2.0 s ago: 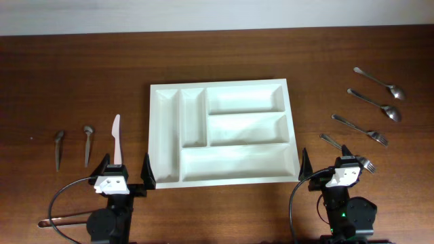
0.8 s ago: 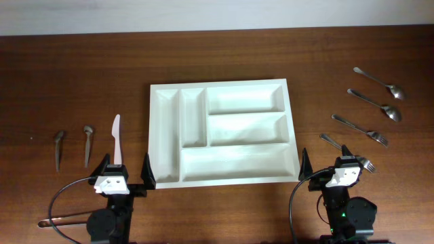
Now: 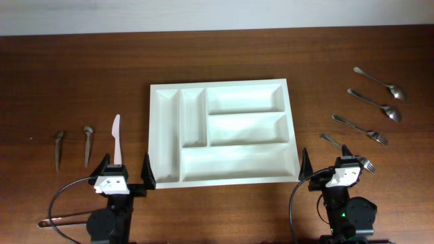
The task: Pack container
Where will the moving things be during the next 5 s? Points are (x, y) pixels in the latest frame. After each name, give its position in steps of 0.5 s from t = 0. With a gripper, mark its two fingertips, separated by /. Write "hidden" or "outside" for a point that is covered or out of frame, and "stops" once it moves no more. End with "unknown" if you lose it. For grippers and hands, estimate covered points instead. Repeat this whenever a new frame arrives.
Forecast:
metal fork: (348, 153) (348, 153) (348, 153) (348, 153) (348, 153) (348, 153) (348, 153) (348, 153) (348, 154) (348, 151) (338, 119)
robot's right gripper: (306, 149)/(342, 147) (330, 138)/(371, 142) (324, 130)/(365, 129) (359, 126)/(379, 158) (359, 141)/(363, 173) (357, 144)/(349, 172) (355, 150)/(347, 175) (356, 149)/(349, 174) (349, 150)/(346, 163) (348, 155)/(348, 155) (362, 112)/(362, 112)

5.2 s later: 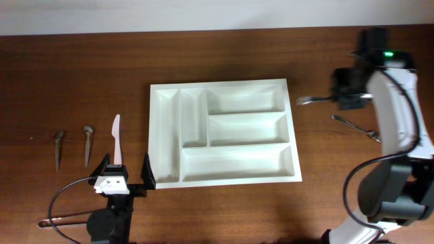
metal fork: (332, 99) (290, 123) (316, 127) (330, 133) (333, 134) (333, 134) (333, 134) (333, 134) (333, 134) (333, 135) (329, 131)
robot's right gripper: (330, 99)/(331, 100) (275, 112)/(276, 115) (279, 108)/(284, 123) (323, 101)/(325, 131) (334, 115)/(332, 144) (329, 114)/(327, 142) (327, 115)/(326, 141) (324, 121)/(324, 147) (326, 123)/(324, 145) (329, 134)/(328, 139) (331, 134)/(331, 135)

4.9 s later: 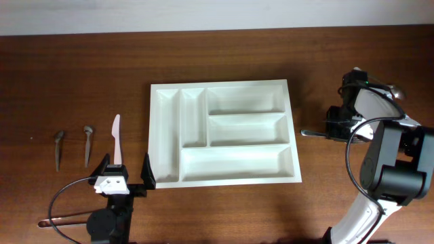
metal fork: (332, 136) (316, 108) (285, 108) (261, 124) (247, 136) stops
robot's right gripper: (330, 137)/(330, 137) (331, 99)/(331, 99) (275, 113)/(275, 114) (251, 124)/(252, 125) (248, 114)/(255, 134) (314, 90)/(316, 119) (368, 98)/(366, 126) (370, 109)/(367, 134) (363, 115)/(361, 141) stops

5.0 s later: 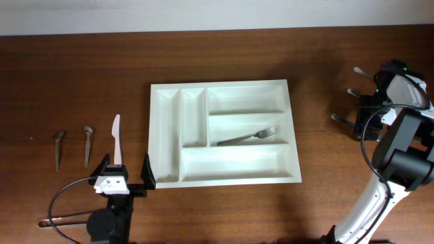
metal fork: (360, 130) (360, 130) (360, 130) (360, 130) (359, 131) (358, 132) (358, 133) (343, 124) (320, 106) (262, 114) (245, 133)
robot's right gripper: (362, 116)/(358, 141) (363, 118)/(358, 141) (363, 118)/(360, 142) (362, 115)/(362, 142) (362, 121)/(361, 137) (359, 127)/(359, 131) (358, 132)/(358, 133) (352, 120)/(352, 120) (314, 108)/(315, 108) (260, 115)/(261, 117) (254, 112)/(257, 120)

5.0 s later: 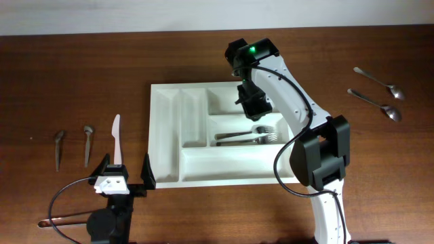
robot's right gripper: (254, 112)/(257, 120) (307, 90)/(316, 116) (356, 104)/(375, 127) (379, 80)/(389, 109) (381, 85)/(383, 114) (379, 97)/(379, 124) (380, 99)/(379, 125) (383, 96)/(378, 122) (383, 97)/(378, 122) (378, 102)/(374, 126) (378, 102)/(374, 124)

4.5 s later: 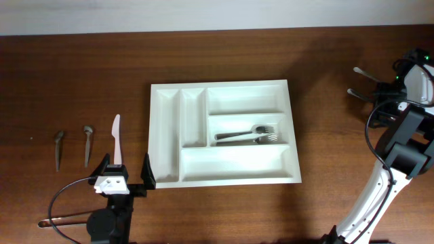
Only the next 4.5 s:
large metal spoon: (375, 105) (374, 107) (372, 110) (370, 106) (347, 73) (314, 84) (281, 95) (248, 106) stops
robot's right gripper: (378, 102)/(374, 126) (378, 102)/(374, 124) (377, 111)/(376, 113) (374, 105)/(374, 105) (341, 73)/(341, 73) (270, 83)/(270, 83) (255, 84)/(257, 90) (275, 69)/(284, 95) (366, 71)/(383, 96) (389, 64)/(405, 91)

